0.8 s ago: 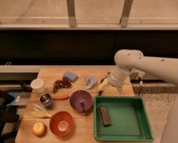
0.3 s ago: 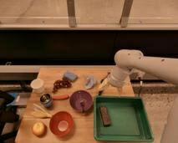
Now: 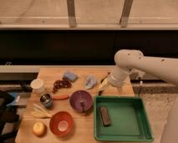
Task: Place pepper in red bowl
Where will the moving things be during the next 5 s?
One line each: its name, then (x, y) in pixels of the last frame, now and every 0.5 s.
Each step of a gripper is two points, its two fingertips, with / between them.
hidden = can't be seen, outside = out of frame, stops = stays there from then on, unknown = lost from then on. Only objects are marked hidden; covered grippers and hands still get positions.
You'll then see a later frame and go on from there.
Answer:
robot's right gripper: (101, 90)/(120, 95) (101, 90)/(120, 95) (101, 90)/(120, 95) (95, 88)/(114, 90) (81, 86)/(100, 83) (71, 89)/(87, 81) (68, 90)/(84, 80) (55, 94)/(67, 81) (53, 97)/(65, 84) (54, 100)/(65, 87) (57, 102)/(67, 90)

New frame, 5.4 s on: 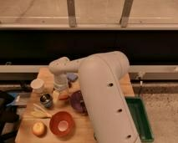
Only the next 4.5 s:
red-orange pepper: (61, 97) (60, 98) (59, 98) (58, 96) (58, 91) (60, 88) (55, 95) (53, 106) (54, 116) (57, 123)
robot's right gripper: (57, 103)/(67, 91) (57, 105)/(68, 94) (60, 102)/(65, 98) (61, 99)/(62, 98) (63, 93)/(64, 92) (68, 90)/(69, 90) (62, 97)/(63, 96) (60, 109)/(61, 108) (62, 118)/(63, 117) (61, 133)/(69, 126)

